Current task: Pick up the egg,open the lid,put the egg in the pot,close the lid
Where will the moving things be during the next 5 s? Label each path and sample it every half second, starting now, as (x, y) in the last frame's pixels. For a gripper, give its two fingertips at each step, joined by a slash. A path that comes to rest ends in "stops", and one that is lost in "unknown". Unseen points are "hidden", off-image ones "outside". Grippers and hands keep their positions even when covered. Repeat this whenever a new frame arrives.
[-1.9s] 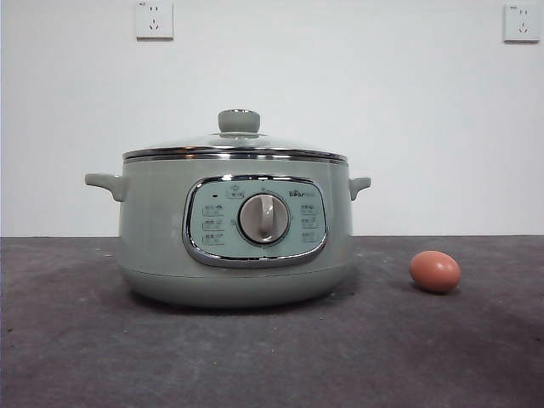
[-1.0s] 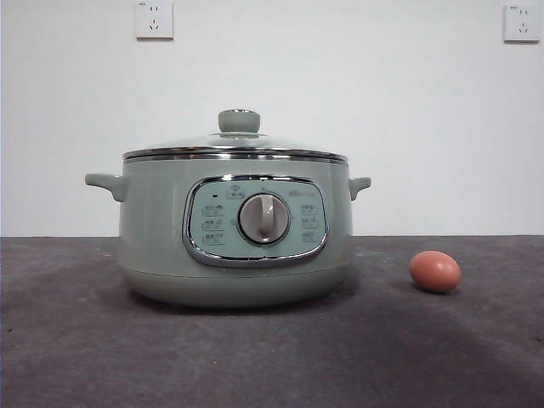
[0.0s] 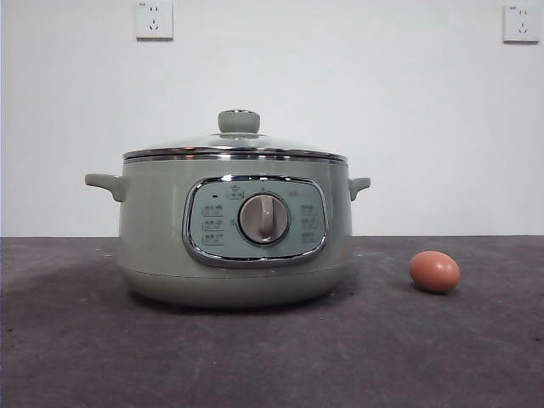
glass pot lid with knob: (235, 141) (235, 141) (235, 141) (235, 141) (235, 141) (235, 141) (235, 141) (235, 141) (235, 141) (217, 83) (153, 0)
left gripper: outside outside outside outside outside (207, 97)/(258, 76) (214, 125)/(266, 107) (217, 134)/(264, 122) (222, 132)/(256, 126) (203, 67)/(234, 57) outside

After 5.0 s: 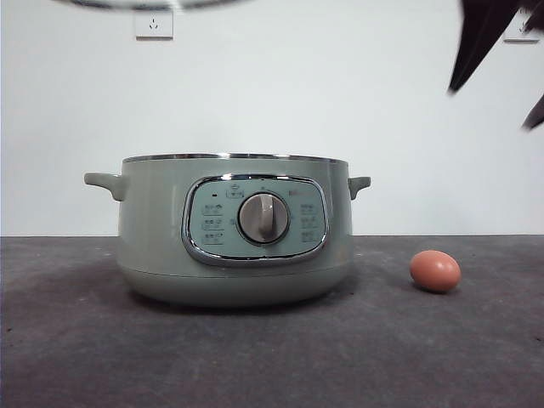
glass pot lid with knob: (153, 0) hidden hidden hidden hidden hidden hidden hidden hidden (157, 0) (177, 36)
brown egg: (435, 271) (435, 271) (435, 271) (435, 271) (439, 187) (297, 70) hidden hidden hidden hidden hidden
right gripper: (451, 92)/(525, 128) (405, 251)/(478, 261) (402, 259)/(466, 267) (416, 266)/(453, 264) (424, 182)/(459, 179) (283, 60)/(315, 70) (253, 156)/(286, 162) (226, 206)/(274, 213) (239, 91)/(300, 111) outside outside

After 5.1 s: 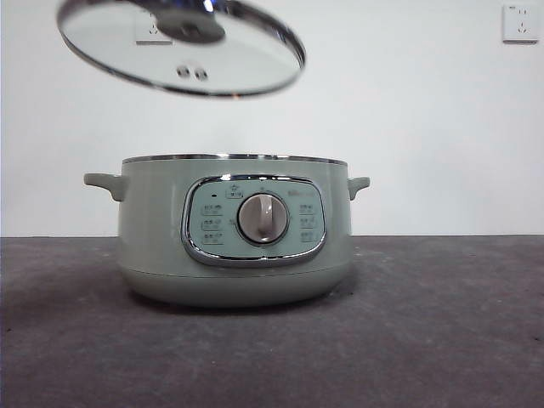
glass pot lid with knob: (182, 45) (219, 93) (233, 125) (238, 140) stops
left gripper: (175, 19)/(208, 7) (212, 73)/(245, 65) (223, 112)/(255, 106) (226, 131)/(259, 125) (220, 122)/(254, 112) (181, 55)/(224, 25) outside outside outside outside outside

